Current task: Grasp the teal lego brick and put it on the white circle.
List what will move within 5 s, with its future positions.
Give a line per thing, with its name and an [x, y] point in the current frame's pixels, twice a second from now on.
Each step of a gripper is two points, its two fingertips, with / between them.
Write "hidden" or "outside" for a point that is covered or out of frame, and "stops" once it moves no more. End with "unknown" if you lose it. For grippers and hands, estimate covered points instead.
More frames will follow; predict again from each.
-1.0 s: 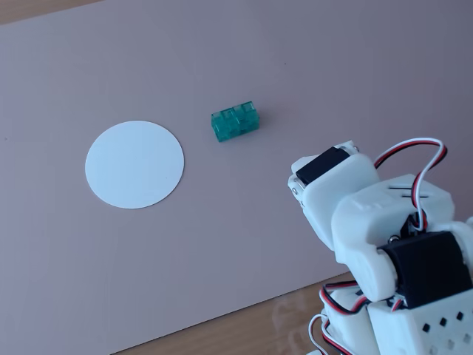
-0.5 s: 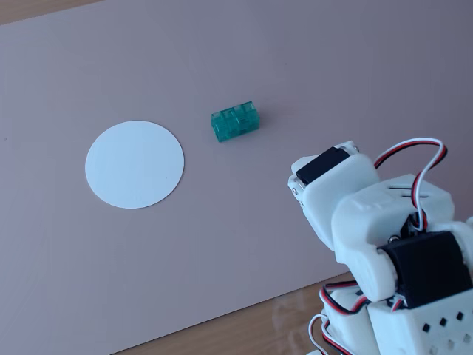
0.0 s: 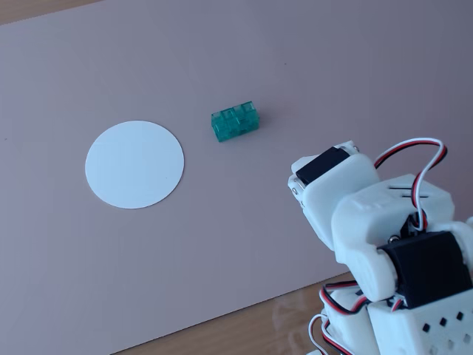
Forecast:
teal lego brick: [235, 122] [235, 122] [235, 122] [235, 122] [235, 122] [235, 122] [235, 122] [235, 121] [235, 119] [234, 118] [169, 43]
gripper: [302, 175]/[302, 175] [302, 175]/[302, 175] [302, 175]/[302, 175] [305, 159]/[305, 159] [266, 95]/[266, 95] [264, 105]/[264, 105] [253, 117]/[253, 117] [239, 129]/[206, 88] [242, 140]/[230, 127] [243, 129]/[236, 120] [179, 52]/[169, 37]

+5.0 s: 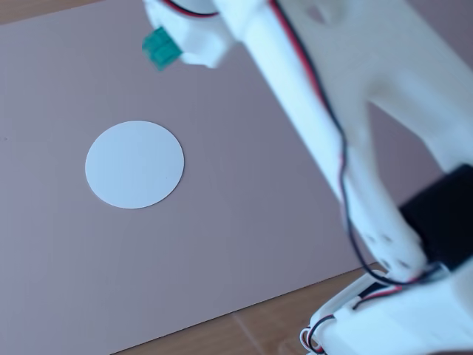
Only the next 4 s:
teal lego brick: [169, 43] [120, 112] [120, 141] [126, 150] [131, 158] [133, 161] stops
gripper: [179, 52]/[169, 37] [137, 118]/[125, 110] [137, 145]/[117, 134] [132, 143]/[101, 125] [180, 8]/[180, 8] [328, 39]/[328, 39] [309, 92]/[309, 92] [292, 136]/[292, 136] unknown

